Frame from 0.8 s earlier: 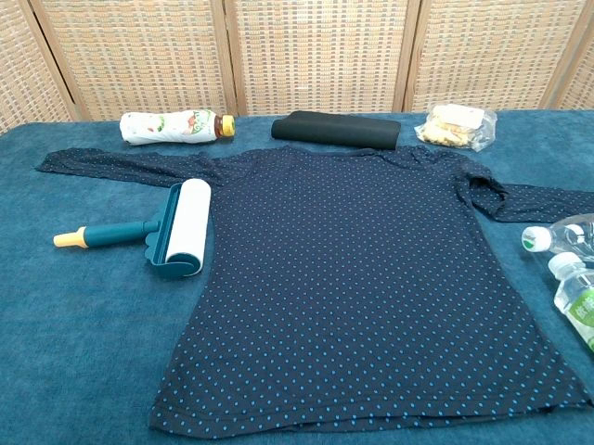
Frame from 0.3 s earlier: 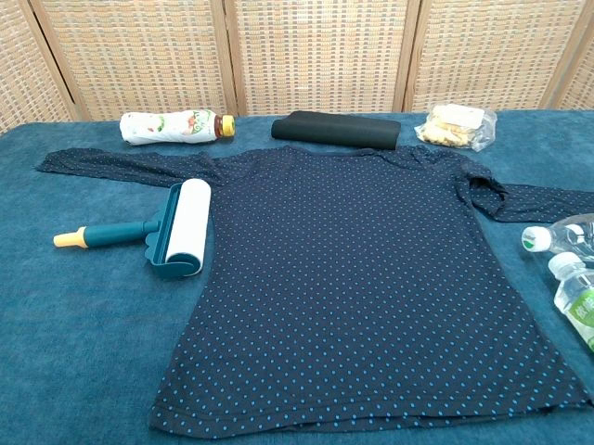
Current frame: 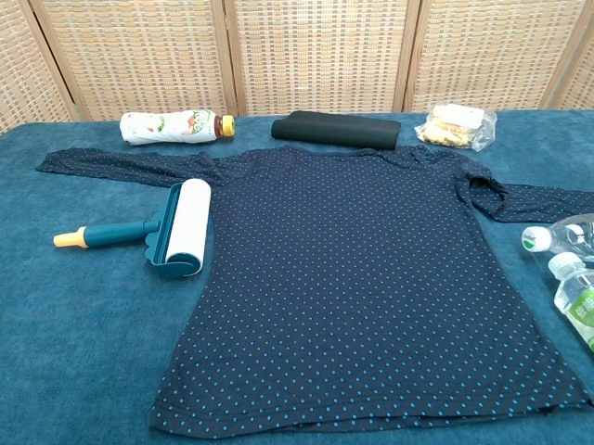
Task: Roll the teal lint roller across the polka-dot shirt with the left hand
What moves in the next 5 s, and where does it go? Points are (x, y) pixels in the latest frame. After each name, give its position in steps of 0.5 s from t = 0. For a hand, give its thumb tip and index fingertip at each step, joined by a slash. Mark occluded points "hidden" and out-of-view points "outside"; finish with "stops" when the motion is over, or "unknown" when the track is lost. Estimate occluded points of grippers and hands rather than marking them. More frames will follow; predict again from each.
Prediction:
teal lint roller: (155, 231) (155, 231) (155, 231) (155, 231) (155, 231) (154, 231) (151, 230) (146, 206) (183, 188) (208, 208) (240, 222)
left robot hand: outside outside (19, 199)/(39, 151) (54, 222)/(68, 184) (85, 241)/(94, 212) (99, 249)/(107, 223) (106, 252)/(106, 226) (100, 221)/(97, 195) (134, 195)/(136, 168) (160, 213)/(165, 186) (193, 226)/(198, 200)

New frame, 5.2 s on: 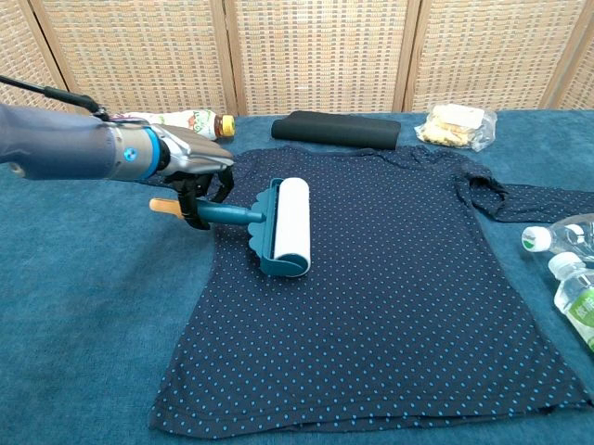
teal lint roller: (256, 222) (300, 227) (255, 227) (226, 227) (281, 232) (302, 233) (245, 223) (170, 210) (134, 212) (134, 221) (134, 221)
left robot hand: (209, 228)/(213, 203) (250, 233)/(255, 208) (206, 232)/(212, 206) (175, 233)/(182, 206) (231, 239)/(237, 213) (251, 239)/(255, 213) (195, 231)/(199, 204) (122, 221)/(129, 193) (89, 215)/(112, 168) (55, 194)/(82, 121) (0, 172)/(12, 107)

